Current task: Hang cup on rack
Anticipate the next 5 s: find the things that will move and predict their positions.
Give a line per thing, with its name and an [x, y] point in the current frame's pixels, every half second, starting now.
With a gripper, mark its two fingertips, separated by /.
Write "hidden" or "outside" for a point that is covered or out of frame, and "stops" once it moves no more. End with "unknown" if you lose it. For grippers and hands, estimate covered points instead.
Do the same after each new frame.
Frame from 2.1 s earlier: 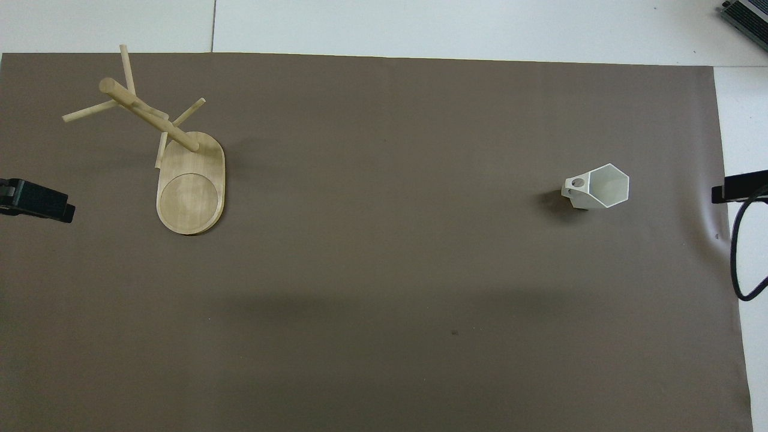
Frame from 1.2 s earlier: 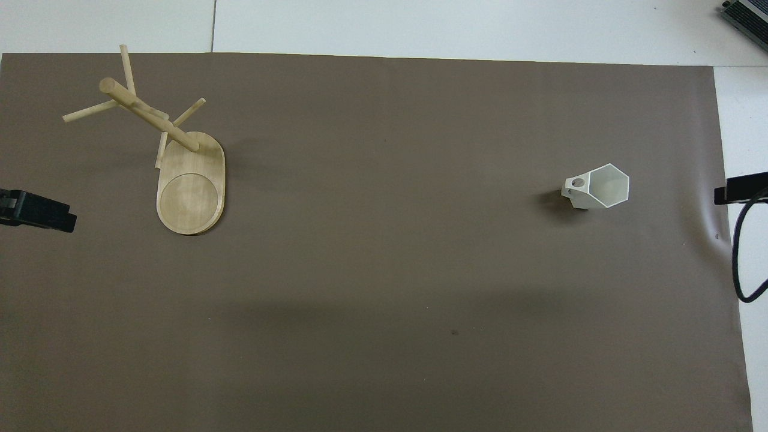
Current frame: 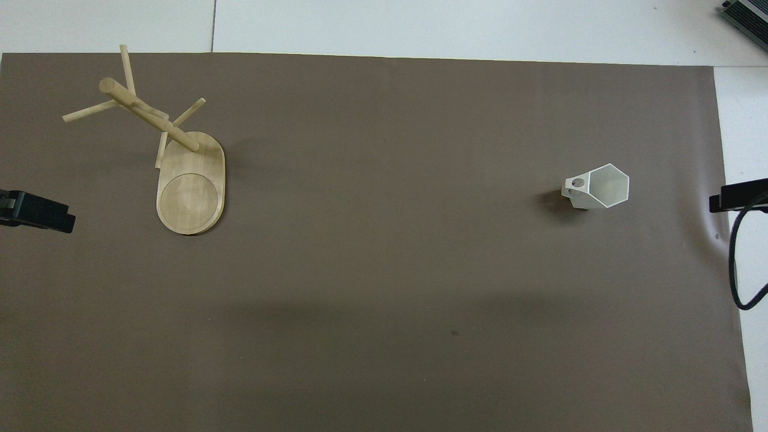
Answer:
robot's right gripper: outside/[719, 202] outside/[721, 199] outside/[722, 195] outside/[723, 191] outside/[721, 187] outside/[720, 181] outside/[709, 176] [741, 164]/[682, 165] [703, 166]/[651, 166] [678, 182]/[630, 182] [670, 184]/[623, 180]

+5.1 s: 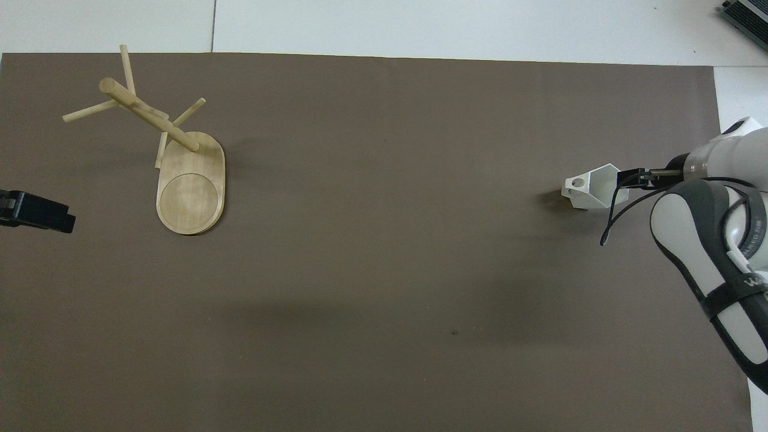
white hexagonal cup: [598, 187] [598, 187] [598, 187] [598, 187] [598, 187] [596, 185] [593, 183] [578, 180] [540, 175] [499, 172] [477, 172]
robot's right gripper: [669, 184]/[623, 180] [660, 188]/[616, 183] [657, 187]/[613, 182] [640, 184]/[605, 180] [628, 183]/[611, 181] [621, 181]/[619, 180] [621, 180]/[619, 180] [602, 176]/[599, 175] [573, 175]/[571, 175] [526, 171]/[524, 170] [482, 169]/[480, 168]

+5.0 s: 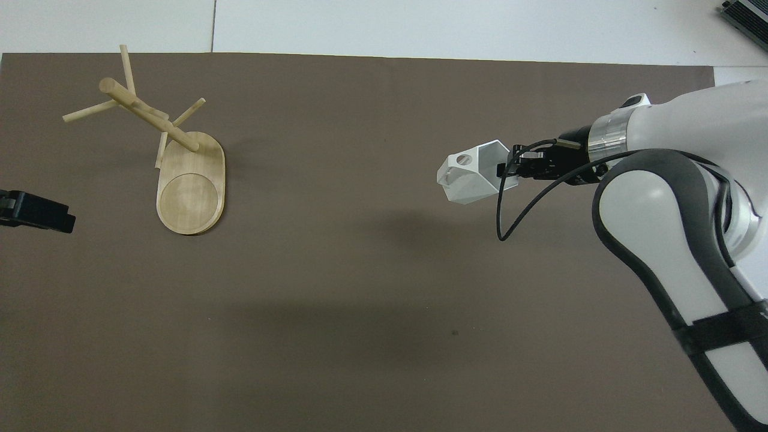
white hexagonal cup: [478, 172] [426, 166] [391, 157] [355, 146] [326, 146] [299, 153] [282, 161] [271, 166] stops
robot's left gripper: [64, 223]/outside [68, 220]/outside [129, 195]/[65, 223] [178, 155]/[144, 217] [231, 132]/[221, 196] [250, 121]/[245, 179] [253, 142]/[243, 199] [243, 146]/[231, 205] [242, 151]/[230, 211] [245, 150]/[238, 209] [255, 156]/[249, 213]
robot's right gripper: [482, 169]/[480, 168] [441, 170]/[439, 169] [413, 159]/[411, 158] [382, 152]/[381, 151] [350, 157]/[348, 155] [333, 163]/[331, 162] [315, 172]/[313, 171] stops

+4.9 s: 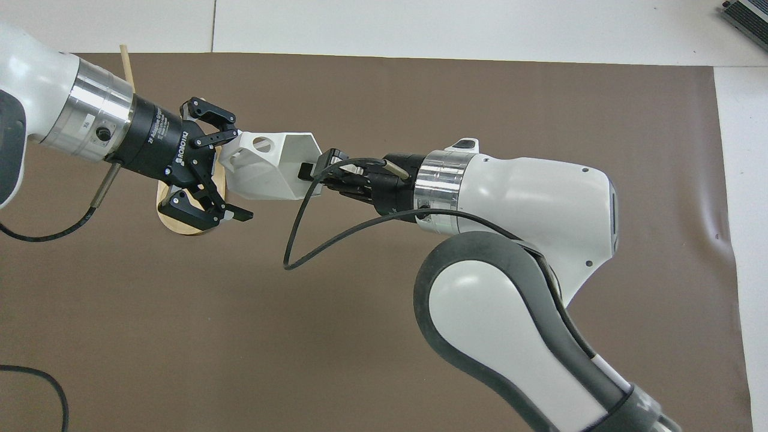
white hexagonal cup: [271, 166] [266, 168] [258, 163] [249, 146] [244, 144] [230, 143] [205, 139] [197, 133] [194, 130] [182, 124] [173, 121]
robot's left gripper: [256, 155]/[249, 213] [253, 159]/[249, 202] [246, 157]/[243, 200] [231, 146]/[236, 186] [218, 152]/[233, 184] [197, 157]/[218, 183] [184, 159]/[208, 179] [178, 155]/[205, 171] [177, 152]/[204, 166] [168, 148]/[196, 159] [159, 145]/[187, 153]
robot's right gripper: [311, 174]/[309, 172] [307, 175]/[305, 174] [310, 176]/[300, 170] [331, 183]/[293, 159] [333, 183]/[294, 158] [358, 168]/[318, 148] [442, 138]/[399, 130] [535, 138]/[489, 141] [616, 152]/[565, 157] [662, 170]/[608, 174] [701, 181]/[643, 184]

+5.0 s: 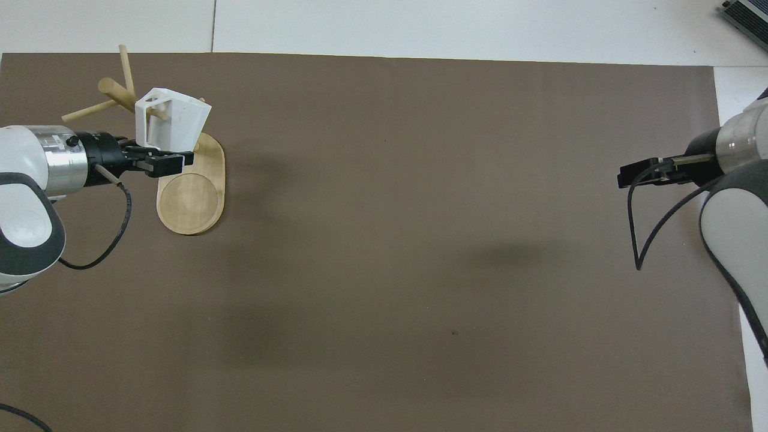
robot's left gripper: [159, 145]/[187, 153] [158, 150]/[187, 155] [158, 150]/[187, 155] [152, 154]/[189, 162] [132, 158]/[171, 176] [130, 161]/[157, 202] [122, 150]/[132, 205] [124, 144]/[106, 200] [106, 152]/[53, 185] [91, 177]/[26, 183] [82, 195]/[14, 192]
robot's right gripper: [701, 181]/[643, 183] [730, 194]/[671, 193] [754, 201]/[691, 200] [761, 201]/[696, 200] [762, 203]/[697, 199] [763, 196]/[697, 192] stops

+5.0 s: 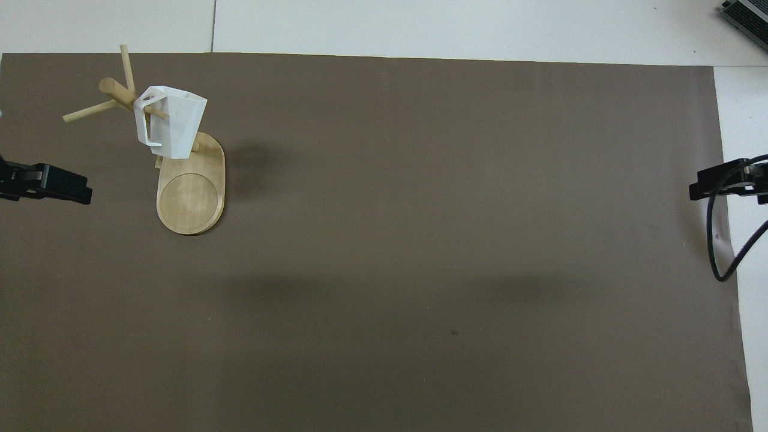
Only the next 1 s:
robot's left gripper: [82, 195]/[14, 192] [76, 208]/[6, 205] [75, 209]/[5, 205]

